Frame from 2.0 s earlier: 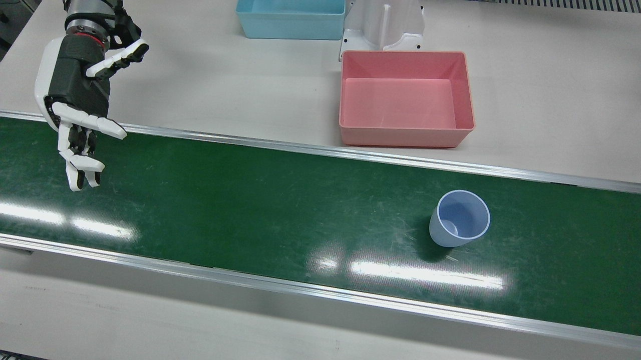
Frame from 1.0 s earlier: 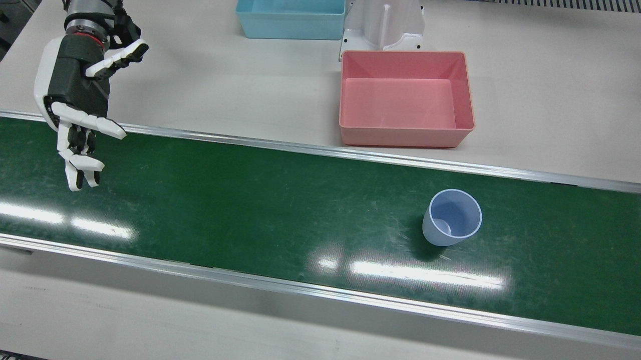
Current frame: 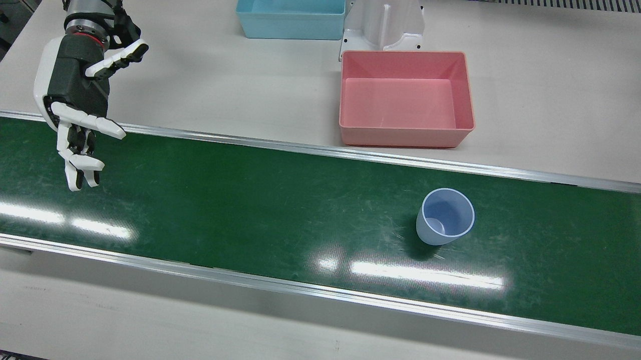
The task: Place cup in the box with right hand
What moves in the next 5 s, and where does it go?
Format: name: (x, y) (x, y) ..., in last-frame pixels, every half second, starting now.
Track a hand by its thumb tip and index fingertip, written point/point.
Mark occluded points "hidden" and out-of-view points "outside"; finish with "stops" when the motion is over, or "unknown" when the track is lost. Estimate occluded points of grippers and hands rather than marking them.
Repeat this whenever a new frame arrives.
blue plastic cup: (445, 216) (441, 216) (437, 215) (434, 215) (430, 214) (426, 213) (422, 213) (419, 213) (415, 212) (411, 211) (407, 211)
five-fingered robot hand: (147, 46)/(124, 135) (147, 46)/(124, 135) (146, 46)/(123, 135) (146, 46)/(123, 135) (137, 40)/(109, 130) (109, 24)/(67, 116) (81, 11)/(28, 105) (52, 21)/(16, 115) (23, 31)/(4, 125) (18, 29)/(0, 124) (23, 21)/(0, 118)

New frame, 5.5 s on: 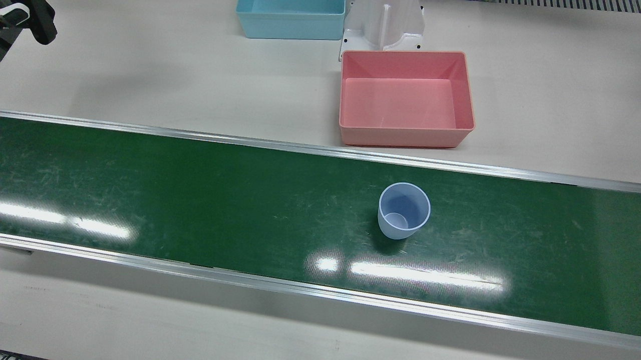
blue plastic cup: (404, 210) (400, 210) (396, 209) (392, 209) (389, 209) (385, 208) (381, 208) (378, 207) (374, 206) (370, 206) (366, 205)
five-fingered robot hand: (28, 13)/(0, 112) (31, 30)/(0, 128) (33, 46)/(0, 145) (42, 66)/(5, 162) (66, 93)/(20, 183) (90, 120)/(35, 204) (118, 134)/(64, 221) (149, 140)/(101, 236) (187, 140)/(147, 233) (220, 143)/(187, 232) (251, 148)/(225, 232)

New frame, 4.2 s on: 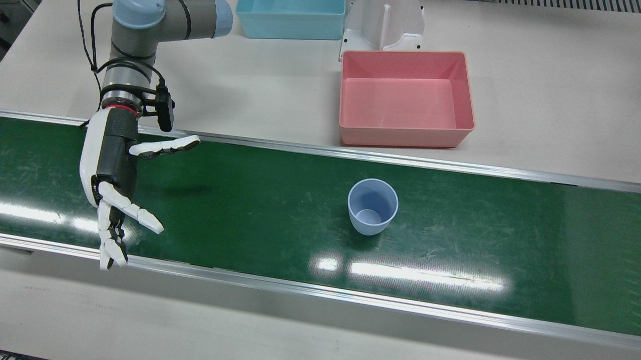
blue plastic cup: (373, 206) (369, 206) (365, 205) (362, 205) (358, 204) (354, 204) (351, 204) (347, 203) (343, 203) (340, 202) (336, 202)
five-fingered robot hand: (199, 140)/(162, 231) (230, 144)/(199, 232) (261, 149)/(237, 233) (279, 150)/(257, 232) (286, 149)/(265, 230) (292, 147)/(272, 227) (293, 148)/(272, 230) (294, 150)/(272, 234) (301, 158)/(280, 238) (308, 166)/(287, 243) (320, 165)/(301, 241)

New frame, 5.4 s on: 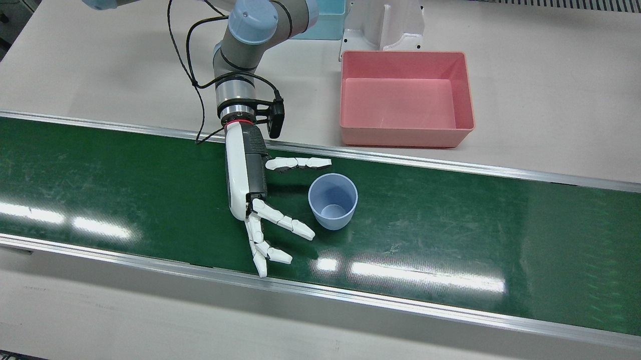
blue plastic cup: (333, 201) (329, 201) (326, 200) (322, 200) (318, 199) (315, 199) (312, 198) (309, 197) (306, 196) (308, 186) (311, 172)
five-fingered robot hand: (330, 162)/(314, 237) (332, 163)/(316, 237) (334, 164)/(318, 236) (335, 166)/(319, 236) (334, 169)/(317, 236) (334, 170)/(317, 236) (334, 171)/(317, 235) (333, 172)/(317, 235) (332, 174)/(317, 235) (335, 165)/(321, 224) (340, 150)/(329, 207)

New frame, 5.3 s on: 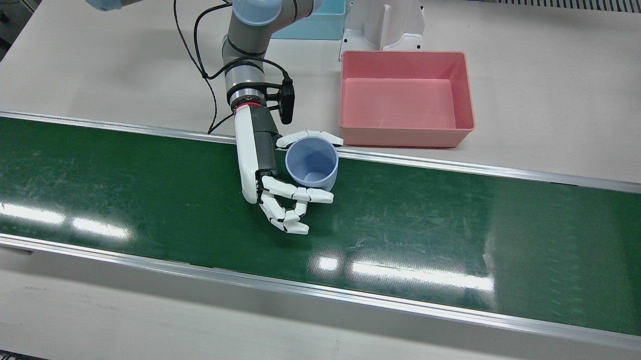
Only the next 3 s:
blue plastic cup: (312, 164) (350, 101) (386, 42) (376, 68) (365, 94) (364, 111) (362, 112)
five-fingered robot hand: (343, 142)/(333, 198) (374, 77)/(374, 129) (403, 15)/(413, 63) (390, 8)/(403, 61) (378, 1)/(393, 59) (356, 0)/(382, 32) (205, 0)/(208, 14)

